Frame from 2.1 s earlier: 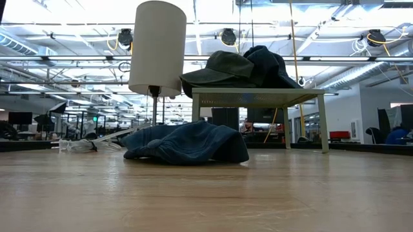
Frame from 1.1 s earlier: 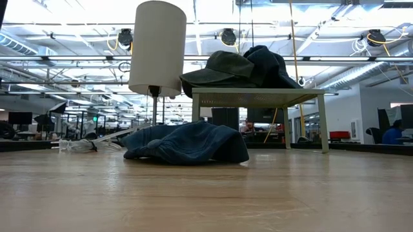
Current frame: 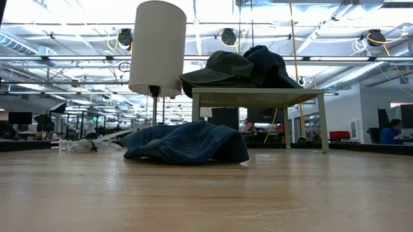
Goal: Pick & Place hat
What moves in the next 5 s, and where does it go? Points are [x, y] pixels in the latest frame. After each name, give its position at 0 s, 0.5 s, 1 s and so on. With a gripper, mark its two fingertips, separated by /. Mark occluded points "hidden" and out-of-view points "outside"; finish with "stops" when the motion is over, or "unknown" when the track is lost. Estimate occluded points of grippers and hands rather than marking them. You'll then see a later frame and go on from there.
dark blue baseball cap: hidden hidden hidden hidden hidden [280, 25] [274, 42] [266, 50] [264, 52] [265, 54] [266, 55]
robot's right gripper: outside outside outside outside outside outside [280, 12]/[280, 12] [267, 21]/[268, 20] [256, 16]/[264, 11] outside [278, 13]/[290, 11]

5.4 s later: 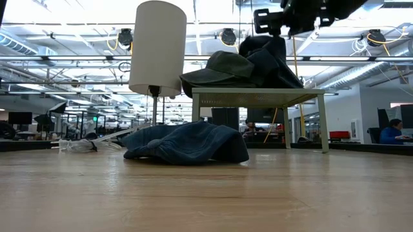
blue denim baseball cap: [186, 144] [186, 144] [186, 144] [186, 144] [186, 144] [186, 144] [186, 144] [186, 144] [183, 144] [177, 140] [139, 98]
robot's left gripper: outside outside outside outside [148, 7]/outside [163, 73]/[190, 59] [145, 105]/[172, 95] [160, 135]/[191, 124] [148, 167]/[178, 163] [138, 163]/[139, 163] [118, 60]/[119, 59]
robot's right gripper: [276, 33]/[289, 33] [275, 28]/[288, 28] outside outside outside outside outside outside outside outside outside

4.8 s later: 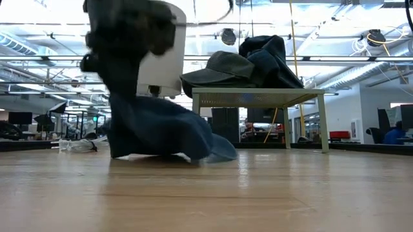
blue denim baseball cap: [166, 130] [98, 50] hidden hidden hidden hidden hidden hidden hidden hidden [266, 36]
robot's left gripper: [127, 109]/[128, 108] outside outside outside outside outside outside outside outside outside outside
robot's right gripper: outside outside outside outside outside outside outside outside outside outside [285, 10]/[285, 11]

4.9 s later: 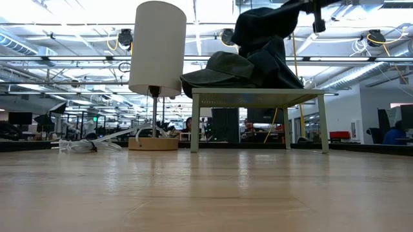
dark blue baseball cap: [268, 61] [277, 70] [278, 73] stops
blue denim baseball cap: [265, 28] [269, 57] [272, 63] [274, 66] [275, 66] stops
robot's right gripper: [285, 5]/[285, 5] [287, 36]/[288, 36] [279, 51]/[280, 52] [284, 53]/[291, 62] [291, 60]/[305, 72] [294, 63]/[311, 75] [294, 61]/[314, 75] [301, 58]/[322, 70] outside/[310, 23] outside outside/[288, 11]

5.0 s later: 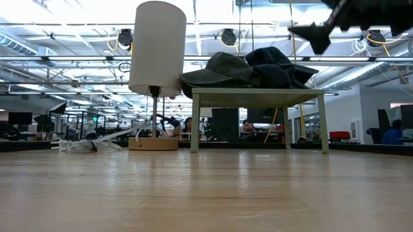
robot's left gripper: outside [134, 10]/outside [121, 31]/[106, 9] [112, 42]/[100, 22] [104, 46]/[88, 25] [104, 54]/[89, 33] stops
robot's right gripper: outside/[288, 15] [302, 23]/[291, 52] [306, 39]/[295, 63] [311, 47]/[300, 67] [319, 59]/[307, 79] [321, 66]/[308, 80] stops

